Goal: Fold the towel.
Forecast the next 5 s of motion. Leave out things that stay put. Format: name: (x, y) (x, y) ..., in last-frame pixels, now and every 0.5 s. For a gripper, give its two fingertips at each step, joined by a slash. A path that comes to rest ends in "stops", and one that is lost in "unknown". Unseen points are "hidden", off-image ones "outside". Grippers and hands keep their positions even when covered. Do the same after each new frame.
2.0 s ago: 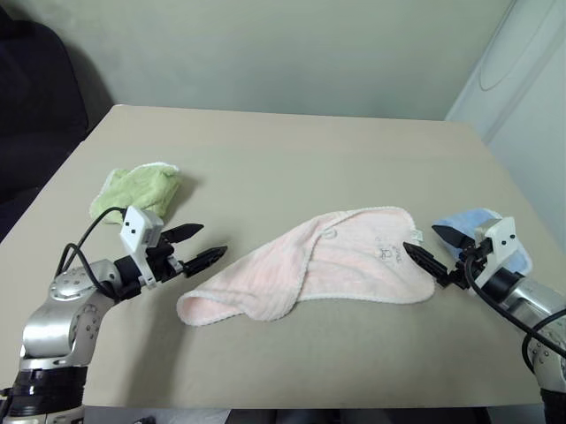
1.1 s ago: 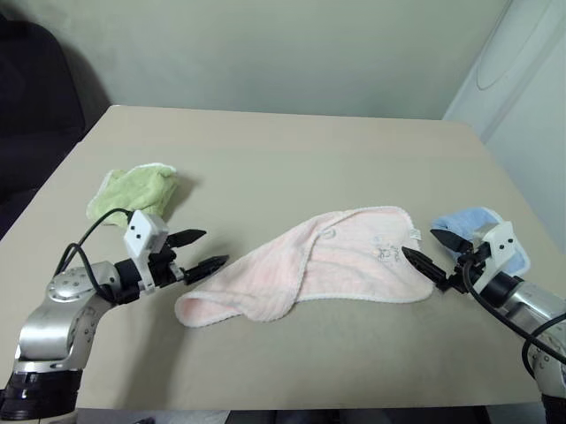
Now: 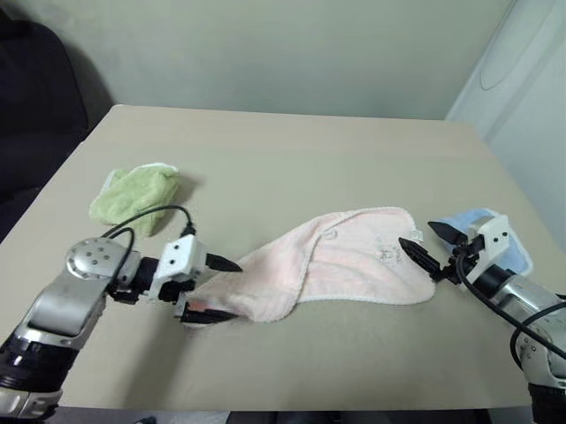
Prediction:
left gripper: (243, 270)/(239, 316) (281, 290)/(264, 334) (286, 299)/(266, 341) (287, 304)/(266, 346) (287, 299)/(266, 337) (286, 289)/(269, 324) (272, 287)/(269, 298) (272, 288)/(272, 302) (278, 294)/(277, 307) (283, 299)/(282, 311) (286, 296)/(286, 307)
right gripper: (399, 238)/(427, 222) (394, 243)/(424, 229) (395, 245)/(426, 231) (396, 245)/(427, 231) (396, 245)/(427, 231) (395, 246)/(426, 231) (391, 246)/(421, 232) stops

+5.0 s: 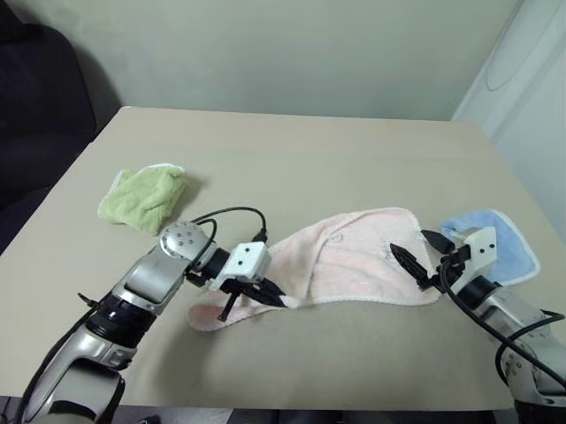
pink towel: (325, 264) (317, 264) (309, 254) (309, 254) (328, 226) (353, 192) (346, 235) (342, 215) (348, 178) (336, 249) (333, 246)
left gripper: (286, 296)/(286, 307) (275, 223)/(278, 226) (233, 194)/(235, 197) (232, 197)/(233, 200) (231, 184)/(233, 186) (230, 166)/(231, 169) (222, 212)/(224, 215) (220, 177)/(222, 180) (221, 130)/(223, 133) (214, 227)/(217, 230) (211, 223)/(214, 225)
right gripper: (390, 244)/(421, 230) (387, 222)/(416, 208) (392, 221)/(414, 213) (397, 215)/(409, 211) (434, 193)/(438, 192) (475, 171)/(479, 169) (464, 237)/(467, 235) (465, 213)/(469, 211) (481, 167)/(485, 165) (454, 268)/(458, 266) (455, 266)/(459, 264)

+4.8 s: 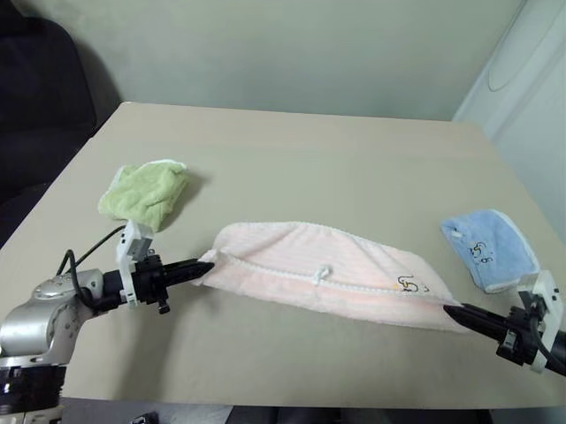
pink towel: (329, 275) (338, 202) (341, 166) (333, 220) (326, 264) (328, 266) (331, 269) stops
left gripper: (212, 262)/(215, 265) (209, 163)/(212, 166) (205, 118)/(207, 122) (200, 179)/(203, 182) (202, 225)/(204, 228) (219, 225)/(221, 227) (216, 224)/(230, 235) (201, 222)/(223, 237) (188, 217)/(211, 231) (204, 223)/(225, 237) (221, 229)/(242, 245)
right gripper: (443, 307)/(447, 305) (473, 205)/(477, 203) (487, 159)/(490, 157) (466, 221)/(469, 220) (447, 268)/(450, 266) (438, 262)/(442, 260) (432, 269)/(443, 261) (435, 266)/(455, 254) (448, 265)/(470, 256) (463, 284)/(471, 288) (452, 295)/(460, 312)

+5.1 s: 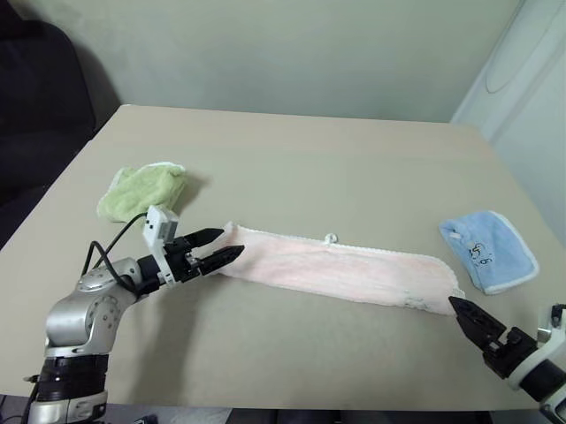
pink towel: (332, 270) (329, 270) (325, 271) (329, 271) (352, 268) (364, 270) (361, 276) stops
left gripper: (225, 231)/(245, 246) (229, 231)/(249, 247) (232, 231)/(252, 247) (234, 231)/(255, 247) (238, 232)/(259, 248) (241, 232)/(262, 248) (241, 233)/(262, 249) (243, 240)/(263, 256) (243, 246)/(263, 262) stops
right gripper: (448, 297)/(457, 316) (434, 283)/(442, 312) (432, 281)/(437, 310) (437, 288)/(442, 305) (463, 276)/(468, 287) (476, 272)/(480, 280) (475, 288)/(478, 296) (490, 297)/(493, 306) (492, 303)/(496, 317) (464, 300)/(468, 321) (452, 304)/(455, 325)

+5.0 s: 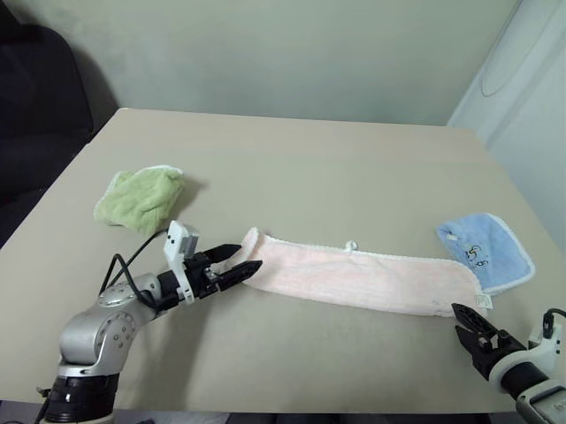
pink towel: (359, 279) (351, 278) (350, 276) (358, 273) (349, 272) (331, 273) (325, 273) stops
left gripper: (241, 246)/(263, 261) (242, 246)/(263, 261) (242, 242)/(263, 258) (244, 237)/(265, 252) (249, 233)/(269, 248) (252, 230)/(273, 245) (252, 228)/(274, 243) (248, 227)/(269, 241) (237, 225)/(257, 237) (226, 224)/(246, 233) (219, 247)/(230, 249)
right gripper: (452, 304)/(455, 325) (447, 290)/(450, 314) (447, 290)/(450, 307) (459, 282)/(461, 292) (437, 273)/(439, 275) (386, 282)/(389, 279) (356, 295)/(361, 279) (348, 290)/(358, 264) (352, 276)/(359, 261) (357, 263)/(361, 257) (353, 245)/(355, 243)

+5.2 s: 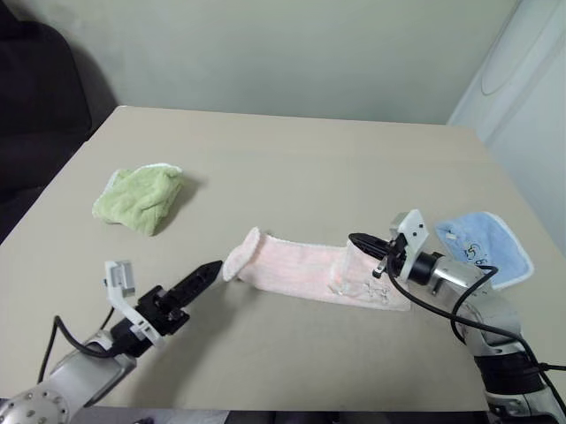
pink towel: (324, 273) (324, 273) (326, 273) (328, 271) (339, 268) (360, 270) (372, 274) stops
left gripper: (218, 263)/(223, 261) (240, 270)/(245, 263) (242, 275)/(258, 246) (249, 255)/(254, 248) (283, 237)/(287, 235) (355, 243)/(358, 245) (402, 281)/(404, 284) (383, 262)/(387, 268) (356, 235)/(363, 244) (363, 241)/(366, 244) (366, 269)/(369, 272)
right gripper: (348, 236)/(351, 234) (340, 231)/(342, 230) (348, 227)/(350, 225) (353, 222)/(356, 220) (381, 205)/(384, 204) (427, 190)/(429, 188) (444, 196)/(447, 194) (428, 202)/(430, 200) (407, 210)/(410, 208) (388, 233)/(390, 232) (385, 269)/(387, 268)

